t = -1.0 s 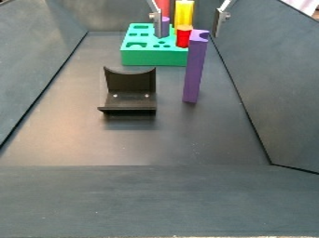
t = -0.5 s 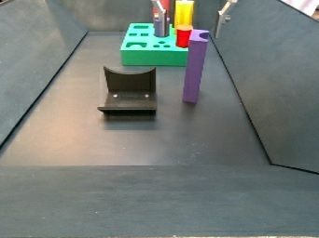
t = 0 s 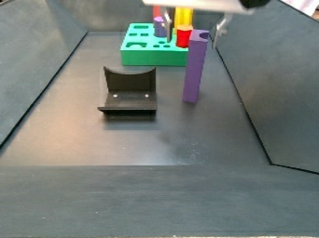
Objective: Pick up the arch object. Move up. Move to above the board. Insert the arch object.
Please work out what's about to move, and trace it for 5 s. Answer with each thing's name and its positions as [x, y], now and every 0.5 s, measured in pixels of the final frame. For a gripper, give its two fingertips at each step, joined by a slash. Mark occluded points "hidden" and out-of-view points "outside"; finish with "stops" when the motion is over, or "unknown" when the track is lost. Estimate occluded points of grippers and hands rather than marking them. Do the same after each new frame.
purple arch block: [195, 66] [194, 66] [192, 65] [192, 63] [192, 52] [190, 35] [184, 17] [182, 7] hidden hidden hidden
gripper: [172, 43]/[210, 48] [180, 54]/[203, 57] [181, 53]/[197, 55] [181, 53]/[198, 56] [182, 37]/[200, 39] [179, 17]/[197, 20] outside outside outside outside outside

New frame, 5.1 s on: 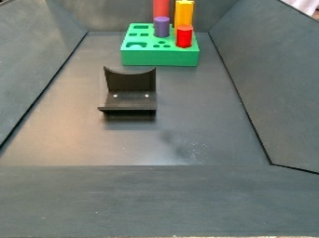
purple arch block: hidden hidden hidden [165, 2] [156, 5] [147, 8] [137, 12] [131, 15] [133, 18] [134, 20] [135, 21]
gripper: outside outside outside outside outside outside outside outside outside/[130, 2] [134, 2]/[132, 5] [134, 2]/[132, 5]

